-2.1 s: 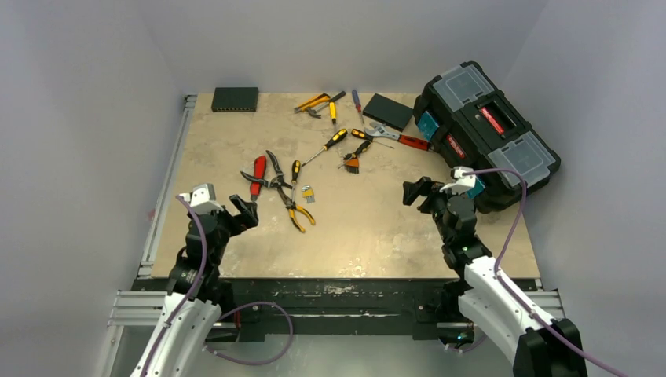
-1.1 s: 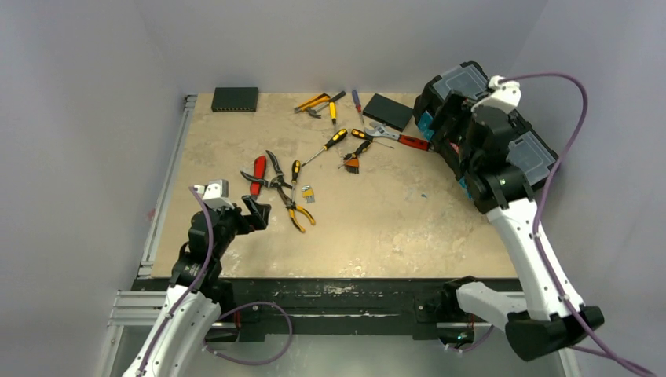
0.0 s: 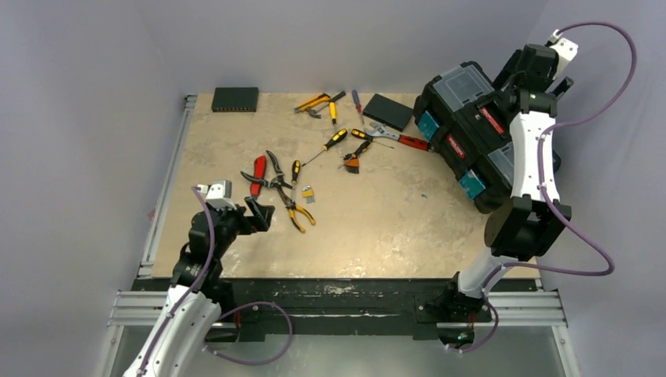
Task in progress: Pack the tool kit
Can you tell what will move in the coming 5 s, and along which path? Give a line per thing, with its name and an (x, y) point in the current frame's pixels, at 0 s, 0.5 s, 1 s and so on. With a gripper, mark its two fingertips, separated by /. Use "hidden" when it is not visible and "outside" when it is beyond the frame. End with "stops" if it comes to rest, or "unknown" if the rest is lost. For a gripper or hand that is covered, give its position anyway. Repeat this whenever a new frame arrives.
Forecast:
right gripper: (496, 86)/(514, 56) (502, 109)/(524, 88) (517, 108)/(543, 96) (521, 108)/(537, 93) (523, 104)/(533, 88) (520, 108)/(529, 92) (509, 129)/(517, 111) (498, 136)/(510, 117) (501, 118)/(525, 98) (504, 103)/(529, 84) (505, 115)/(531, 97)

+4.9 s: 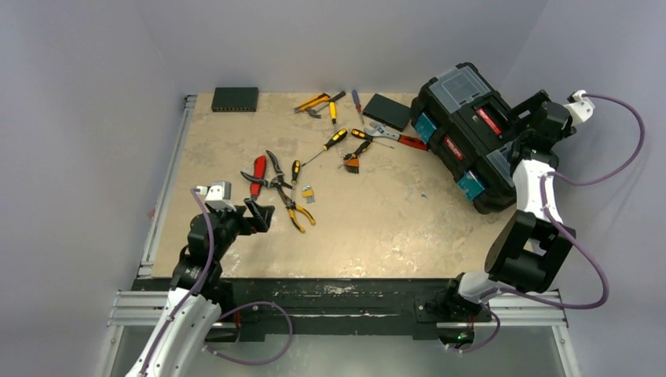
black toolbox with blue latches: (483, 137) (473, 141) (469, 143) (467, 145) (467, 146) (463, 148) (449, 151) (437, 153) (429, 152) (417, 163) (409, 170)
left gripper: (249, 199)/(274, 208) (248, 200)/(274, 208) (248, 200)/(274, 208) (262, 195)/(287, 206) (287, 187)/(310, 203) (325, 175)/(347, 196) (361, 162)/(383, 189) (372, 154)/(396, 182) (372, 145)/(398, 174) (361, 148)/(388, 178) (338, 160)/(366, 190)
right gripper: (506, 116)/(532, 98) (501, 114)/(528, 94) (500, 119)/(528, 100) (502, 124)/(530, 105) (507, 125)/(535, 106) (498, 139)/(527, 117) (471, 154)/(497, 128) (455, 157)/(478, 130) (450, 153)/(474, 132) (442, 162)/(468, 142) (433, 168)/(462, 146)

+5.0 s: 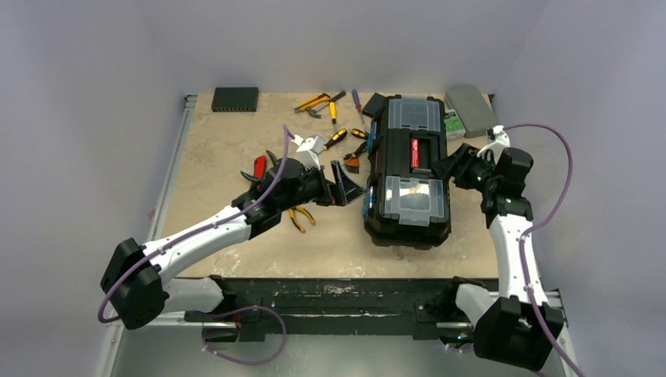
black toolbox with blue latches: (408, 171) (408, 171) (408, 171) (408, 171) (410, 171) (413, 171) (410, 173) (411, 173) (421, 171) (425, 171) (429, 170)
left gripper: (336, 161)/(364, 191) (335, 173)/(361, 204) (336, 175)/(368, 203) (340, 173)/(376, 198) (343, 171)/(378, 197) (350, 165)/(383, 194) (346, 166)/(373, 197) (334, 172)/(361, 204) (335, 168)/(366, 199) (346, 169)/(380, 199) (353, 169)/(391, 196)
right gripper: (432, 169)/(461, 146) (428, 170)/(455, 143) (428, 170)/(455, 143) (428, 170)/(455, 143) (429, 170)/(456, 143) (435, 171)/(459, 143) (428, 169)/(455, 144) (428, 167)/(460, 146) (443, 164)/(484, 151) (448, 162)/(491, 153) (452, 162)/(495, 153)

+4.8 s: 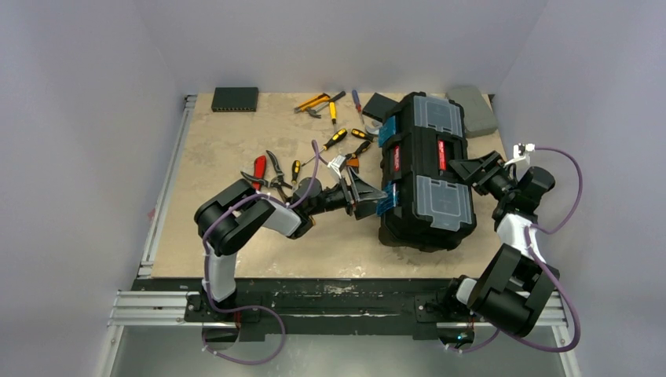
black toolbox with blue latches: (427, 171) (433, 169) (434, 167) (433, 164) (430, 162) (426, 160) (422, 160) (418, 159) (415, 158) (413, 158) (404, 160)
left gripper: (349, 169)/(387, 196) (362, 170)/(397, 198) (368, 166)/(405, 191) (368, 165)/(405, 189) (363, 163)/(401, 187) (357, 162)/(394, 185) (350, 163)/(389, 185) (344, 162)/(384, 182) (341, 158)/(381, 178) (338, 155)/(377, 176) (332, 156)/(366, 177)
right gripper: (448, 162)/(492, 153) (461, 162)/(502, 154) (467, 163)/(504, 153) (466, 164)/(499, 148) (461, 163)/(490, 142) (454, 162)/(480, 137) (447, 162)/(472, 135) (441, 164)/(465, 134) (439, 164)/(463, 135) (436, 164)/(459, 136) (426, 163)/(447, 135)

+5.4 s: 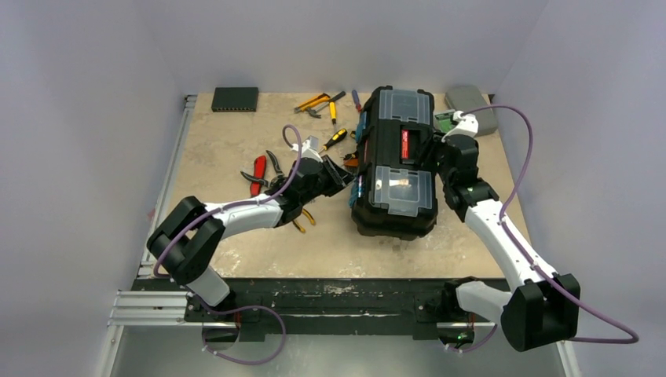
left gripper: (327, 156)/(355, 177) (318, 161)/(353, 181) (321, 165)/(359, 185) (322, 165)/(360, 188) (322, 166)/(359, 188) (326, 166)/(363, 188) (333, 165)/(368, 190) (341, 161)/(374, 189) (342, 159)/(373, 187) (327, 155)/(355, 183) (299, 153)/(328, 180)
right gripper: (415, 162)/(434, 133) (414, 161)/(438, 137) (417, 154)/(450, 140) (421, 154)/(458, 142) (423, 155)/(463, 144) (425, 157)/(465, 144) (430, 158)/(468, 145) (436, 158)/(471, 145) (433, 160)/(469, 145) (430, 164)/(464, 145) (427, 172)/(454, 147)

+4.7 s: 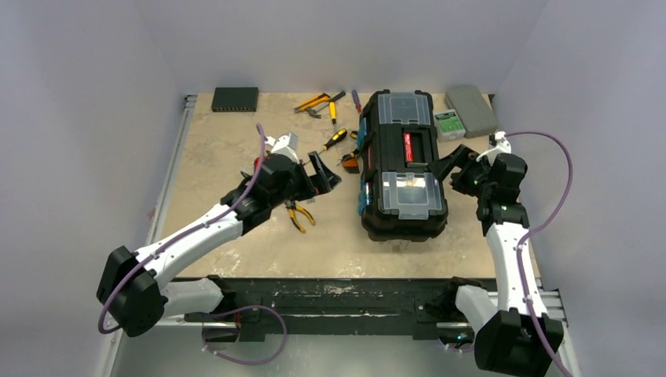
left gripper: (313, 152)/(340, 180) (286, 154)/(317, 180) (266, 160)/(295, 176) (266, 165)/(296, 179) (275, 166)/(306, 183) (282, 166)/(313, 186) (287, 166)/(318, 188) (288, 167)/(319, 188) (295, 168)/(324, 191) (304, 170)/(331, 194) (317, 172)/(342, 199)
right gripper: (429, 167)/(461, 146) (426, 177)/(448, 148) (438, 174)/(463, 145) (433, 176)/(457, 146) (406, 175)/(416, 139) (399, 172)/(405, 134) (402, 169)/(407, 130) (411, 162)/(418, 119) (417, 161)/(425, 119) (420, 162)/(430, 123) (430, 162)/(446, 129)

